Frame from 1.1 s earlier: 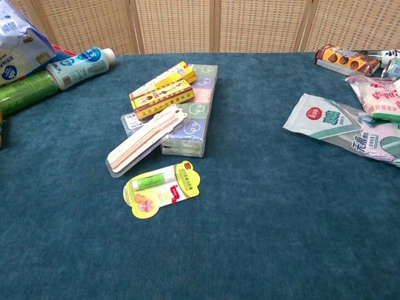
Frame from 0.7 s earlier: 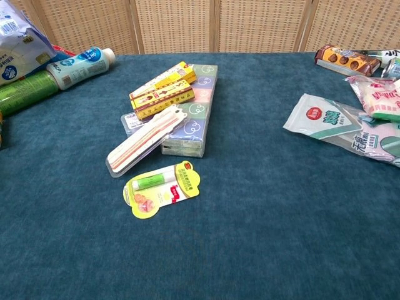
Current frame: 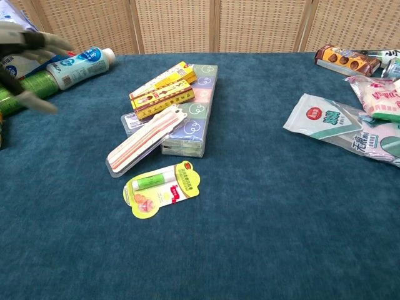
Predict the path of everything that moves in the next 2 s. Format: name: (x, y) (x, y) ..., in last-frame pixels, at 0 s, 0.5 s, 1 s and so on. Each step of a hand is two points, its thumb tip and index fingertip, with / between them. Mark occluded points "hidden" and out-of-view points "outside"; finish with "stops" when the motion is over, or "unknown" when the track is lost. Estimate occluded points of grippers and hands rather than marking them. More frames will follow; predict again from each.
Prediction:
yellow and red spice box: (163, 100) (163, 100) (163, 100) (164, 93) (154, 47)
five-fingered robot hand: (56, 111)/(72, 48) (129, 116)/(141, 63) (151, 120)/(157, 71) (149, 117)/(152, 80) (138, 75)/(138, 39)

